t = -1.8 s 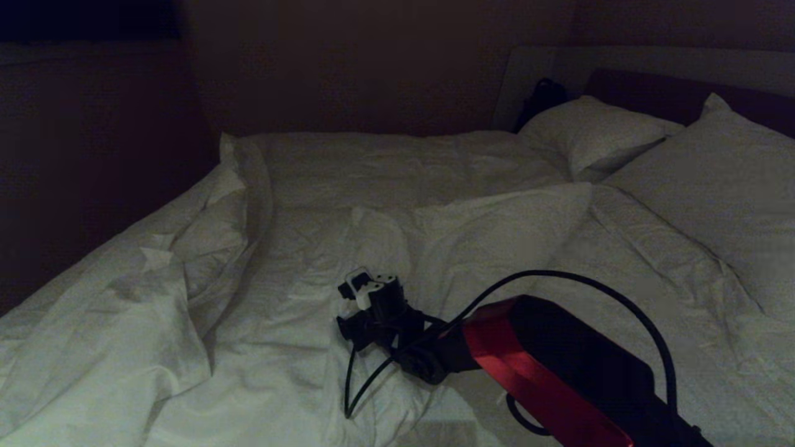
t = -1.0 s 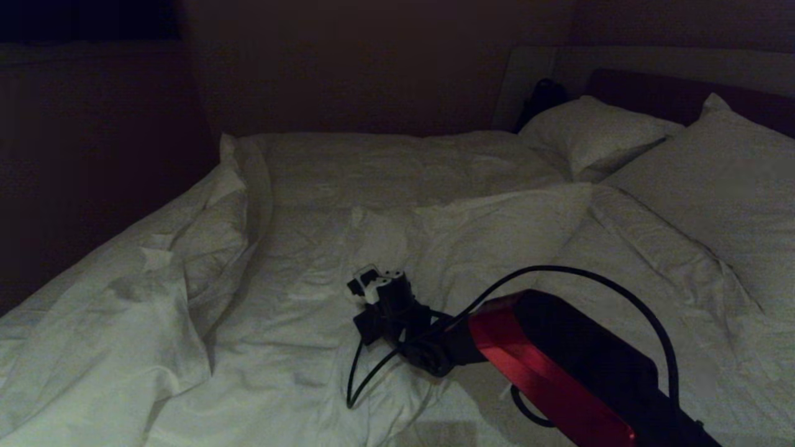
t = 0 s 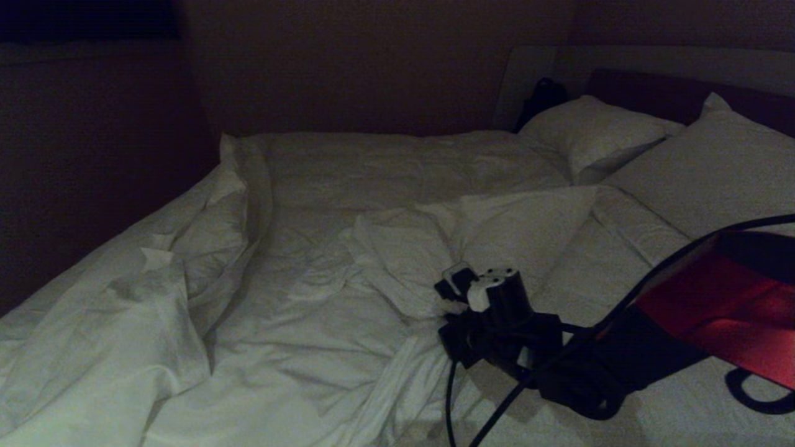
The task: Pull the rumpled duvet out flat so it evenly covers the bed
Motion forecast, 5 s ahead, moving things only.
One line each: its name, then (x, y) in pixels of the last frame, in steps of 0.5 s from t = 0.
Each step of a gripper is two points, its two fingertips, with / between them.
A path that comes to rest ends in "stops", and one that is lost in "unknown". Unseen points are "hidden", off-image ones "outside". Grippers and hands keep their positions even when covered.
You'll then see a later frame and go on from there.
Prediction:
robot's right gripper: (451, 313)/(452, 313) (502, 320)/(503, 319) (486, 347)/(503, 338) (453, 367)/(493, 342) (446, 339)/(500, 309) (448, 270)/(473, 260) (434, 221)/(434, 221) (425, 251)/(426, 251) (405, 274)/(433, 261) (391, 288)/(429, 267) (396, 285)/(435, 264)

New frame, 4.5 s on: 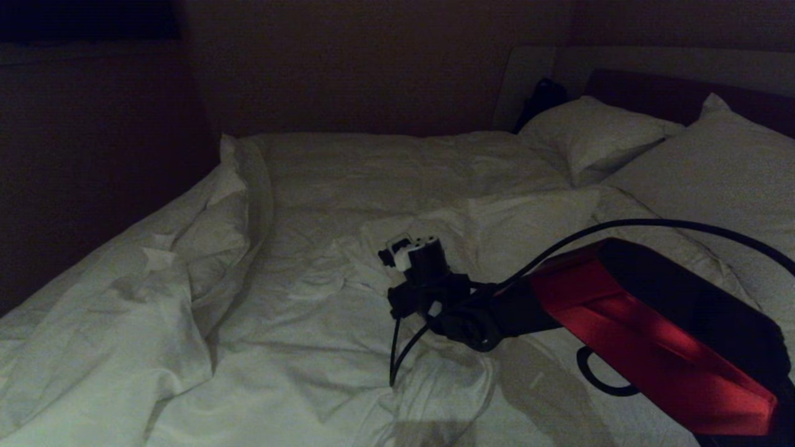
white duvet: (296, 298) (296, 298) (296, 298) (296, 298) (298, 298) (305, 299) (318, 301) (329, 304) stops
robot's right gripper: (391, 288)/(429, 267) (398, 284)/(437, 263) (414, 283)/(449, 266) (433, 272)/(434, 272) (445, 258)/(445, 258) (478, 259)/(479, 259) (545, 306)/(546, 306) (606, 345)/(607, 345) (603, 383)/(630, 375) (586, 384)/(640, 363) (589, 362)/(624, 341)

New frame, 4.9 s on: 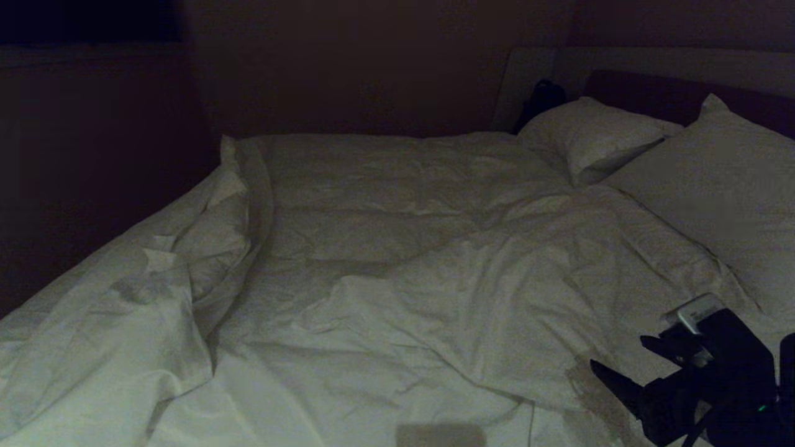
robot's right gripper: (590, 364)/(637, 339) (564, 341)/(564, 341) (510, 354)/(511, 354) (475, 361)/(475, 361) (466, 382)/(466, 382) (458, 396)/(475, 363) (456, 389)/(481, 344) (464, 370)/(492, 326) (474, 351)/(505, 311) (482, 338)/(515, 301) (492, 321)/(508, 305)

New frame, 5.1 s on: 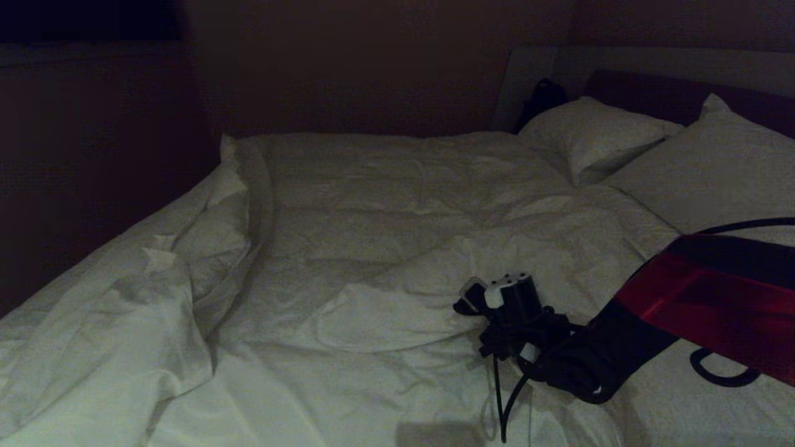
white duvet: (338, 304) (351, 305) (365, 306) (374, 307) (382, 309) (389, 310) (391, 310) (391, 310) (383, 310) stops
robot's right gripper: (496, 316)/(506, 306) (525, 288)/(526, 287) (624, 265)/(626, 264) (739, 299)/(742, 298) outside outside outside outside outside (767, 317)/outside (693, 340)/(779, 344)

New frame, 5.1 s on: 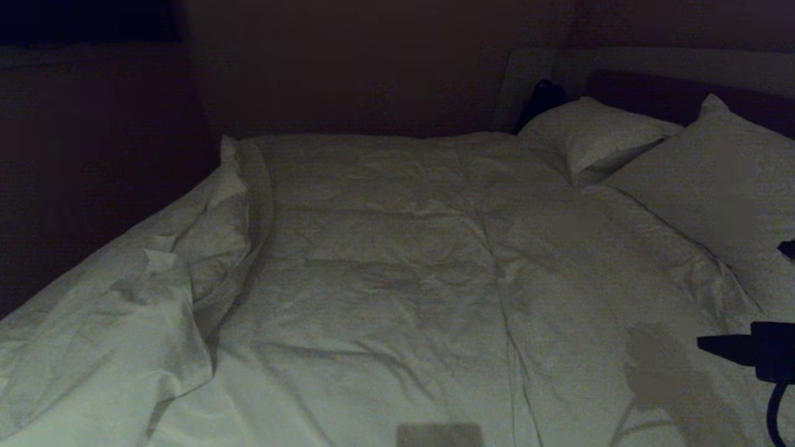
robot's right gripper: (695, 344)/(772, 349) (722, 384)/(726, 384) outside outside (744, 444)/(744, 444) (750, 417)/(750, 417) (773, 410)/(774, 410) outside outside outside outside

